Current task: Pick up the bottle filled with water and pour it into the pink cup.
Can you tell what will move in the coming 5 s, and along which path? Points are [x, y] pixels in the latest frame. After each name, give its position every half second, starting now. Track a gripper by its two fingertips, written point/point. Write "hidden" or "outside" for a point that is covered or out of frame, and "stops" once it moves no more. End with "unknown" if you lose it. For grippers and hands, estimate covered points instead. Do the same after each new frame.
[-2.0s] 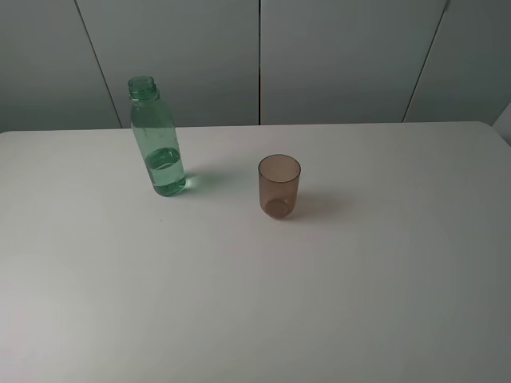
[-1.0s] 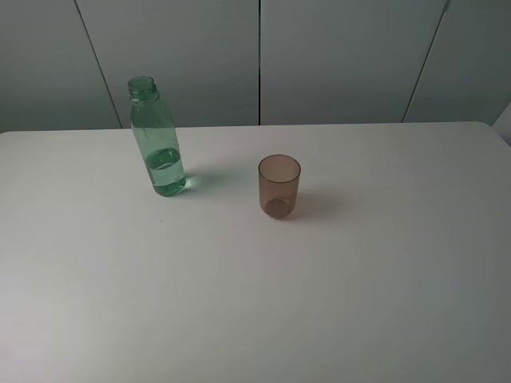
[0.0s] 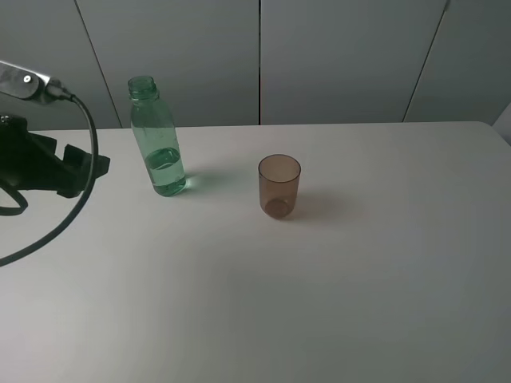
black robot gripper: [109, 164]/[104, 160] [125, 168]/[118, 164] [129, 166]/[103, 151] [141, 169]/[102, 142] [154, 170]/[118, 146] [164, 166]/[131, 142] [173, 163]/[141, 139] [182, 158]/[149, 135] [187, 154]/[155, 132] [190, 152]/[157, 130] [189, 146]/[162, 127]

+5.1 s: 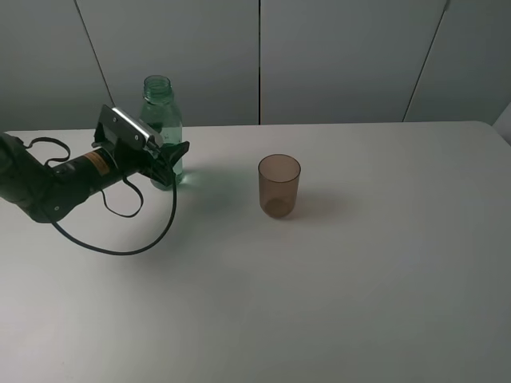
green translucent bottle: [163, 134] [184, 71] [220, 85] [255, 99] [268, 116] [270, 120] [269, 117] [269, 114] [271, 108] [271, 104] [271, 96]
black robot gripper: [189, 145]/[163, 126] [210, 88]/[185, 61] [240, 103]/[225, 70] [269, 119]/[263, 79] [277, 131]/[278, 93] [277, 130]/[281, 95] [275, 125]/[283, 96] [276, 121]/[286, 94] [277, 114]/[288, 89] [277, 109]/[289, 85] [279, 103]/[290, 78]

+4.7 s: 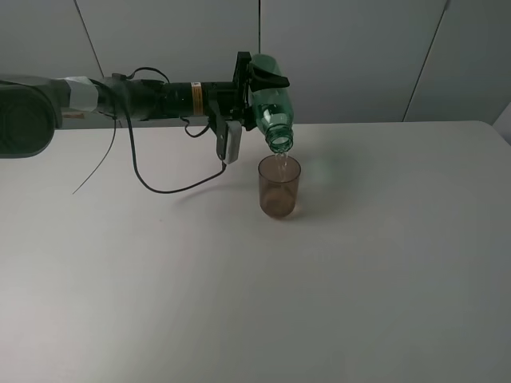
green translucent bottle: [271, 101] [271, 94] [271, 92] [272, 91] [276, 90] [283, 88] [286, 87] [272, 79] [220, 65] [166, 73] [120, 88]
black robot gripper: [278, 107]/[290, 82] [279, 100]/[291, 76] [279, 100]/[291, 76] [280, 100]/[292, 76] [283, 99]/[298, 75] [290, 96]/[307, 77] [293, 96]/[310, 75] [282, 97]/[283, 65] [242, 79]/[223, 61] [192, 81]/[166, 72] [147, 96]/[117, 89]

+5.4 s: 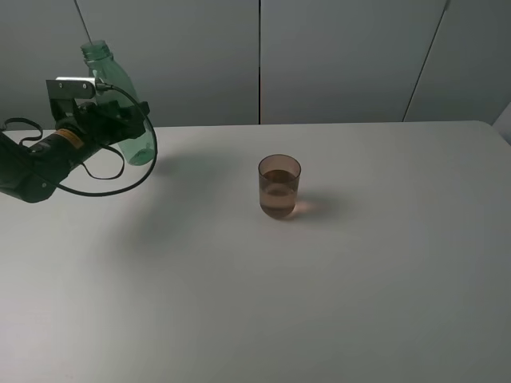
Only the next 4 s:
green translucent bottle: [122, 105] [123, 113] [124, 122] stops
black robot gripper: [148, 108]/[118, 104] [151, 116]/[120, 111] [154, 125]/[123, 118] [152, 135]/[119, 125] [147, 153]/[110, 139] [112, 163]/[80, 148] [51, 142]/[32, 132] outside outside

